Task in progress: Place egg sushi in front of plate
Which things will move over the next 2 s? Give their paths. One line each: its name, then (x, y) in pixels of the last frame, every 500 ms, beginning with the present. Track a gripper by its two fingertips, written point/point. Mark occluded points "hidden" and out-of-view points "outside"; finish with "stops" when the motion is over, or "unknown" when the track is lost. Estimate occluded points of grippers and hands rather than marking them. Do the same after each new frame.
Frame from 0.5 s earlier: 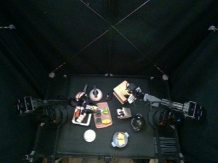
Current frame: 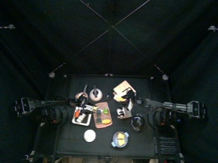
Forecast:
yellow egg sushi: (118, 98) (112, 117) (104, 134) (103, 136) (103, 136)
right gripper: (118, 95)/(116, 100) (111, 115)/(110, 119) (103, 131)/(104, 136) (101, 133)/(102, 138) (102, 134)/(102, 139)

